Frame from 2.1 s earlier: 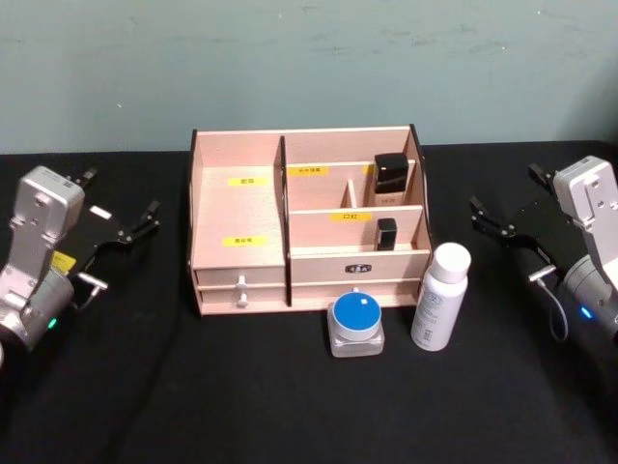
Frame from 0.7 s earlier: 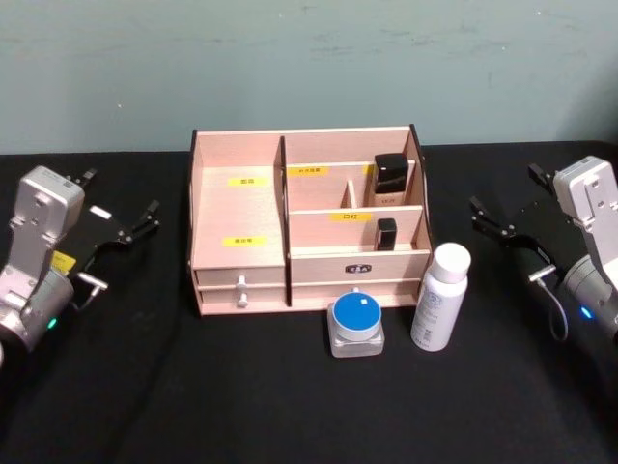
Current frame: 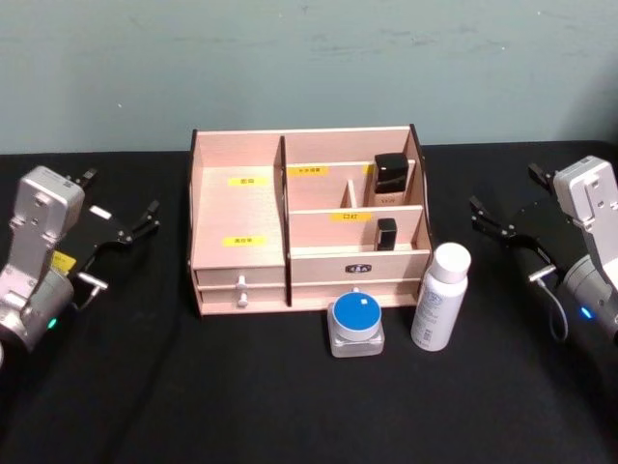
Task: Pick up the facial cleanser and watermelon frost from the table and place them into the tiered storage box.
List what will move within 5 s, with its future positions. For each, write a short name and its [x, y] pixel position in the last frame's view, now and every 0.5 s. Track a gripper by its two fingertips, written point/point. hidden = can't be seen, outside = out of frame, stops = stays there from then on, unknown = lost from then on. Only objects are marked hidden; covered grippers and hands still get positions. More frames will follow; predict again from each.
robot's right gripper: [477, 202]/[533, 170] [477, 202]/[533, 170] [493, 192]/[550, 161] [499, 211]/[558, 174] [488, 254]/[544, 210] [467, 300]/[516, 254] [465, 313]/[514, 270] [453, 325]/[500, 284] [444, 319]/[490, 279] [430, 310]/[475, 271] [423, 302]/[468, 264]

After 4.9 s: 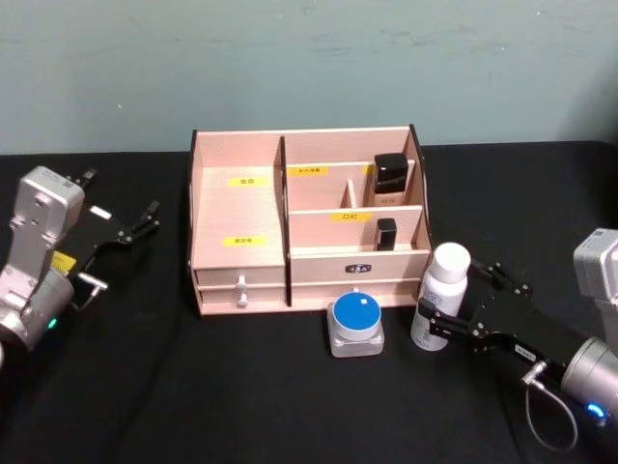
white plastic bottle: [440, 297] [440, 297] [440, 297] [441, 297] [442, 296] [442, 296] [443, 292] [422, 266] [382, 223] [361, 188] [348, 163]
robot's right gripper: [424, 304]/[469, 266] [416, 296]/[461, 257] [411, 293]/[457, 255] [413, 292]/[455, 256] [420, 284]/[447, 262] [420, 284]/[447, 261] [422, 280]/[449, 257] [399, 255]/[425, 229] [358, 214]/[384, 185] [332, 181]/[358, 153] [321, 148]/[349, 123]

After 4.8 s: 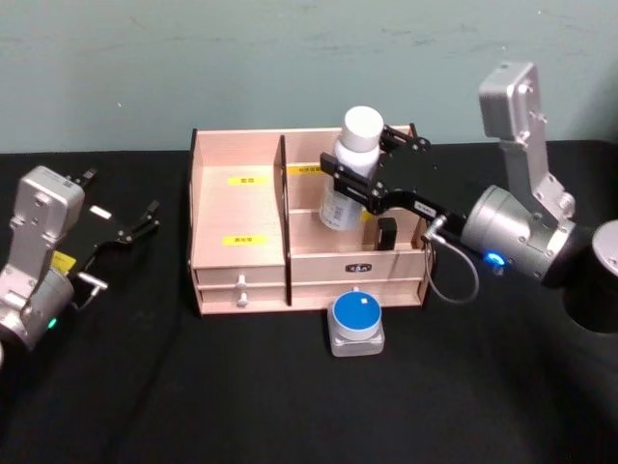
white plastic bottle: [351, 168] [343, 154] [337, 147] [333, 148] [332, 155] [332, 166] [332, 176] [332, 179] [331, 179] [328, 178] [325, 178]
robot's right gripper: [327, 158]/[354, 132] [317, 141]/[345, 117] [314, 136]/[341, 113] [310, 138]/[337, 115] [310, 146]/[336, 123] [310, 158]/[336, 136] [311, 168]/[336, 147] [311, 173]/[336, 152] [309, 175]/[338, 150] [305, 178]/[347, 142] [334, 171]/[378, 131]

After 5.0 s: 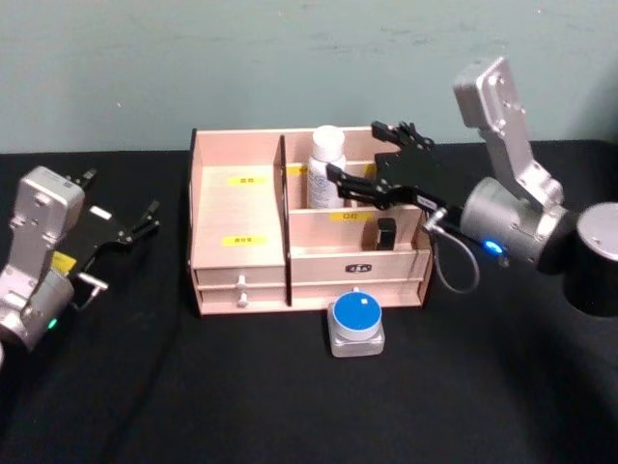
robot's right gripper: [334, 171]/[378, 131] [373, 230]/[424, 189] [379, 307]/[431, 264] [375, 340]/[426, 299] [359, 342]/[409, 302] [351, 343]/[400, 304] [340, 341]/[388, 303] [334, 338]/[381, 301] stops

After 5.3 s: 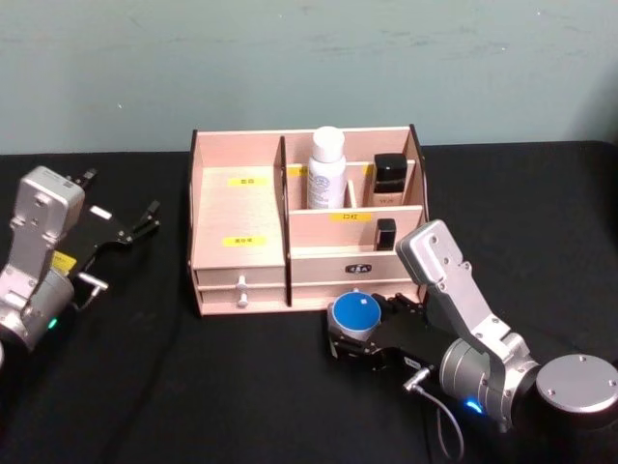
clear jar with blue lid: [355, 324] [352, 326] [352, 326] [352, 326] [343, 315] [320, 287] [265, 252] [244, 232] [240, 216] [241, 212] [244, 212]
robot's right gripper: [337, 333]/[376, 302] [339, 331]/[373, 304] [339, 331]/[373, 304] [339, 331]/[373, 304] [336, 326]/[370, 299] [308, 294]/[343, 263] [252, 258]/[287, 226] [226, 241]/[262, 209] [226, 219]/[262, 190] [226, 217]/[261, 189] [231, 215]/[267, 188]

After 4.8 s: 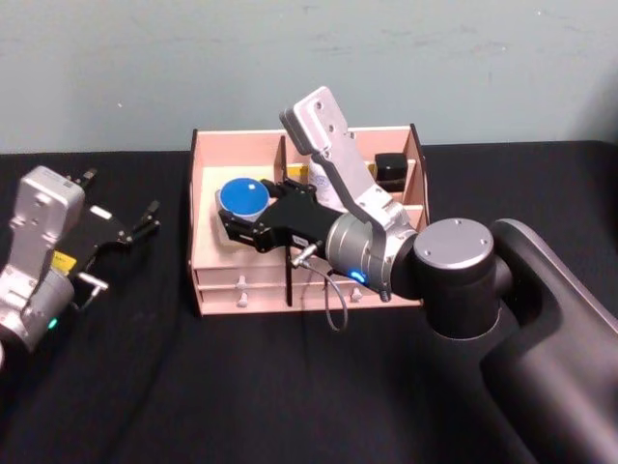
robot's right gripper: [229, 215]/[264, 188] [231, 216]/[267, 190] [230, 218]/[266, 191] [226, 221]/[274, 185] [230, 189]/[281, 146] [296, 140]/[358, 100] [416, 125]/[482, 101] [455, 159]/[520, 141] [453, 173]/[515, 156] stops

